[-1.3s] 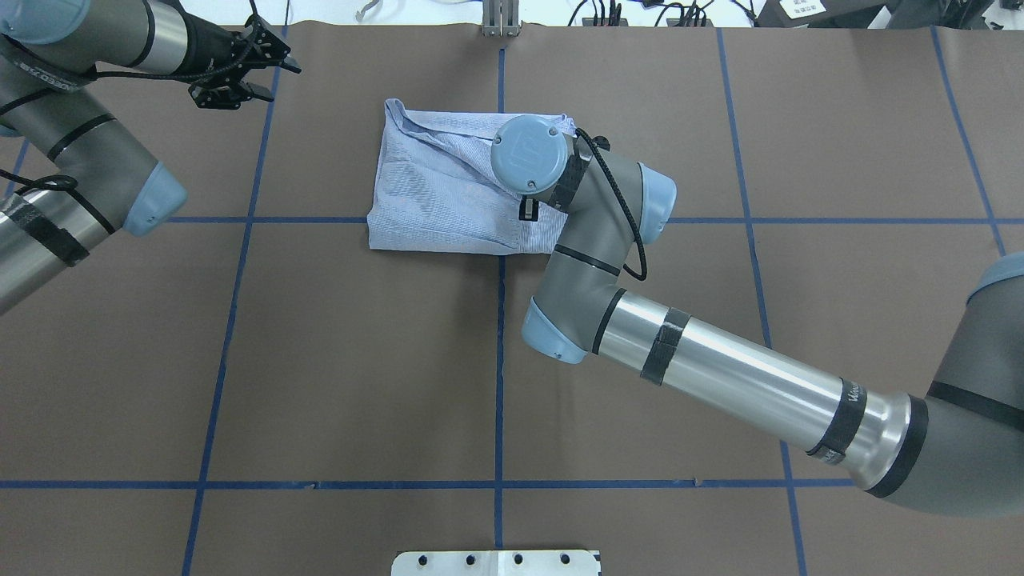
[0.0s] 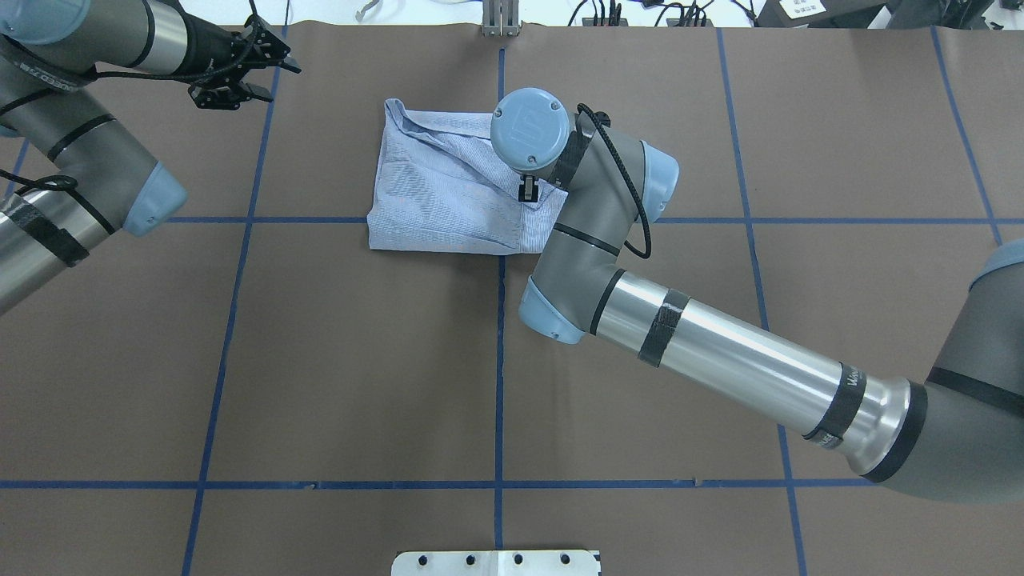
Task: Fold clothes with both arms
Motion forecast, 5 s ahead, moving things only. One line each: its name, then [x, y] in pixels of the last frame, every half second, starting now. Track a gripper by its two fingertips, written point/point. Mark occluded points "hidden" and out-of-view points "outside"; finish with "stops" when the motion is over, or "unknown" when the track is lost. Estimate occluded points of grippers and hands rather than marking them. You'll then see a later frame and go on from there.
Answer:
robot's left gripper: [271, 96]/[297, 69] [271, 96]/[296, 69] [270, 91]/[295, 64] [270, 91]/[295, 65] [230, 118]/[260, 99] [119, 160]/[170, 163] outside/[5, 211] outside outside outside outside
robot's right gripper: [533, 141]/[531, 174] [534, 139]/[531, 194] [535, 147]/[532, 197] [554, 121]/[557, 173] [661, 109]/[687, 162] [830, 140]/[881, 180] outside outside outside outside outside

